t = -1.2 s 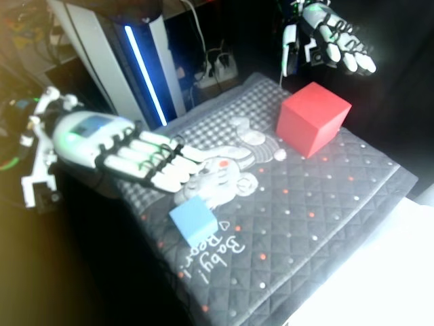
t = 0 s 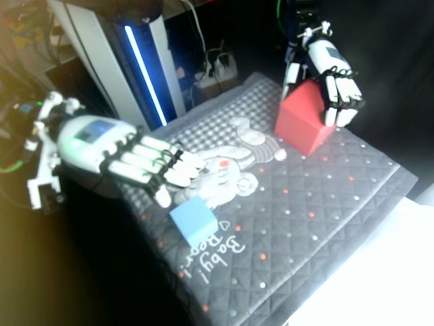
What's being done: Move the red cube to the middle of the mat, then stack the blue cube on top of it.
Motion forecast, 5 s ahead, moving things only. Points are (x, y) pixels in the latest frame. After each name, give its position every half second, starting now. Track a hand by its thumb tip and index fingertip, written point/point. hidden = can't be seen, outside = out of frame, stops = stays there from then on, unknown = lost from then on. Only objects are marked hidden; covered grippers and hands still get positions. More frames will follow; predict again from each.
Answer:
red cube: (310, 117) (280, 130) (254, 142) (244, 147) stops
blue cube: (194, 221) (194, 221) (194, 221) (194, 221) (195, 221) (200, 220) (201, 219) (205, 204) (213, 169) (221, 133) (236, 125)
left robot hand: (152, 165)/(204, 164) (150, 165)/(201, 165) (147, 165)/(197, 165) (148, 170)/(197, 170) (161, 195)/(206, 205) (179, 208)/(221, 234) (184, 208)/(222, 230) (190, 194)/(226, 208) (198, 161)/(233, 161) (206, 129)/(241, 113) (221, 121)/(258, 111)
right robot hand: (283, 99)/(329, 124) (259, 103)/(292, 138) (235, 106)/(261, 148) (228, 103)/(274, 132) (282, 83)/(363, 92) (294, 78)/(377, 68) (297, 77)/(379, 66) (298, 76)/(380, 65) (297, 75)/(380, 66) (296, 73)/(380, 66) (297, 74)/(383, 72)

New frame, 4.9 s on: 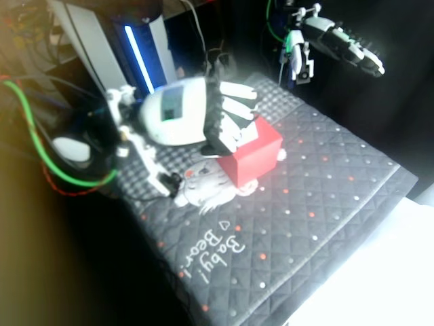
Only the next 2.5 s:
blue cube: (233, 124) (248, 130) (252, 136) stops
left robot hand: (218, 120)/(254, 109) (231, 124)/(271, 120) (233, 124)/(277, 118) (233, 121)/(296, 110) (208, 120)/(271, 105) (171, 119)/(234, 99)

